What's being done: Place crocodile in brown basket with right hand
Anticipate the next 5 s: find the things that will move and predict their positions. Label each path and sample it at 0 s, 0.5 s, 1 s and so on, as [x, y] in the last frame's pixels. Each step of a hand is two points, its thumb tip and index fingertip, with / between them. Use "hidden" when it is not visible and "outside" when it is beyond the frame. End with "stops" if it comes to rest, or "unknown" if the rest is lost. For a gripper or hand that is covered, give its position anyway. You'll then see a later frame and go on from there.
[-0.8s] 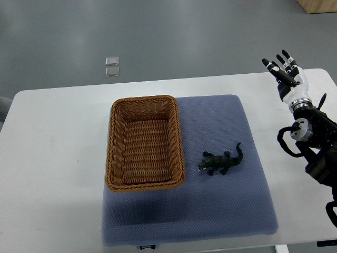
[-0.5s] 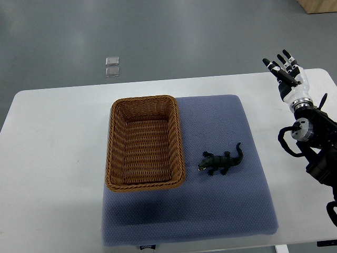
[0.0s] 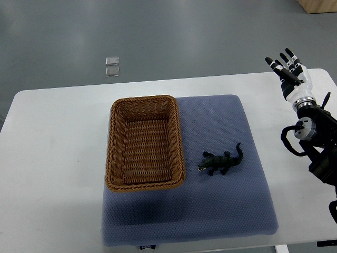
right robot hand: [266, 59]/[286, 49] [275, 54]/[296, 44] [273, 49]/[294, 31] [272, 45]/[292, 17] [262, 79]/[252, 46] [260, 112]/[229, 84] [249, 137]/[214, 113] [239, 153]/[207, 126] [232, 168]/[202, 138] [231, 173]/[202, 144] [234, 176]/[206, 149]

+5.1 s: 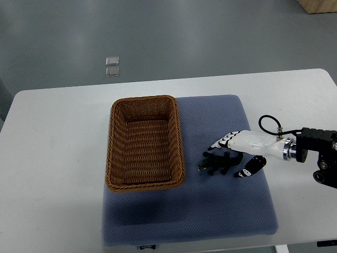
dark green toy crocodile: [221, 161] [221, 161] [221, 161] [222, 160] [222, 143] [220, 117] [163, 118] [130, 135] [133, 149] [140, 152] [143, 154]
right robot hand: [235, 176]/[207, 150] [236, 172]/[214, 152] [235, 168]/[217, 155] [236, 166]/[219, 154] [236, 149]/[220, 138] [235, 124]/[219, 112] [181, 121]/[162, 109] [148, 138]/[129, 127] [149, 149]/[130, 140] [157, 147]/[131, 133] [172, 126]/[148, 102]

